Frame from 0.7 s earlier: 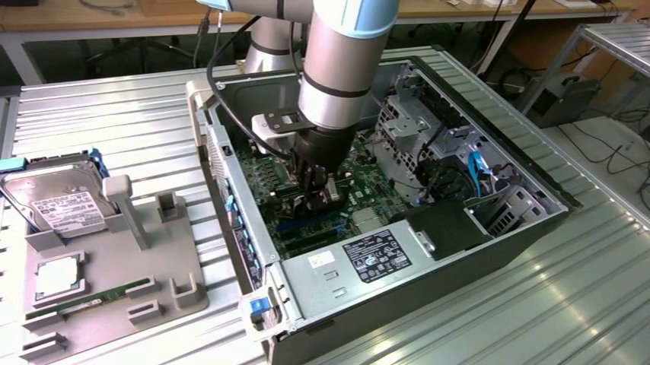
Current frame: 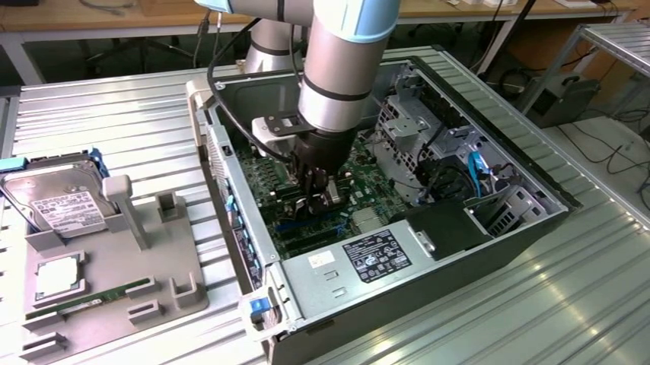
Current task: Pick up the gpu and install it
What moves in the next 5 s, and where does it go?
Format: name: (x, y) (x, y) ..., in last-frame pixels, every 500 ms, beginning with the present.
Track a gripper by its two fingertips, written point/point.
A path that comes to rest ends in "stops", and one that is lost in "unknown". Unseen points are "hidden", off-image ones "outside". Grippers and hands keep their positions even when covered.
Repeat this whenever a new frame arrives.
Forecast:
small dark graphics card: (313, 207) (312, 206) (312, 206) (312, 204) (313, 200) (315, 196) stops
gripper: (304, 207)/(309, 217) (304, 206)/(309, 217) (303, 204)/(309, 216) (302, 201)/(309, 215) (302, 193)/(309, 208) (304, 191)/(308, 198) (305, 189)/(308, 196) (304, 189)/(308, 196) (304, 189)/(308, 196) (302, 185)/(310, 199) (299, 181)/(312, 204)

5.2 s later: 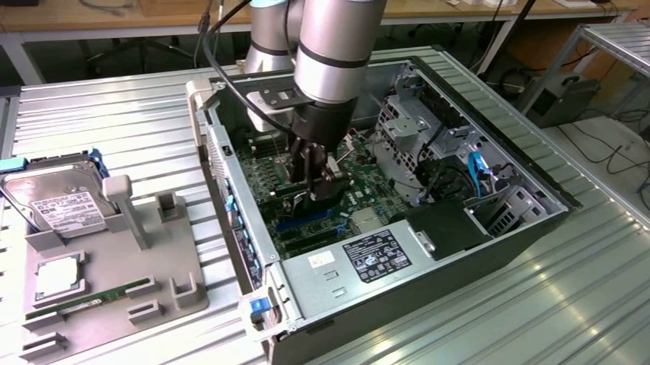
gripper: (298, 183)/(312, 205) (296, 187)/(309, 209) (295, 190)/(309, 212) (297, 196)/(306, 210) (299, 197)/(304, 205) (300, 194)/(305, 202) (301, 195)/(305, 203) (302, 197)/(306, 205) stops

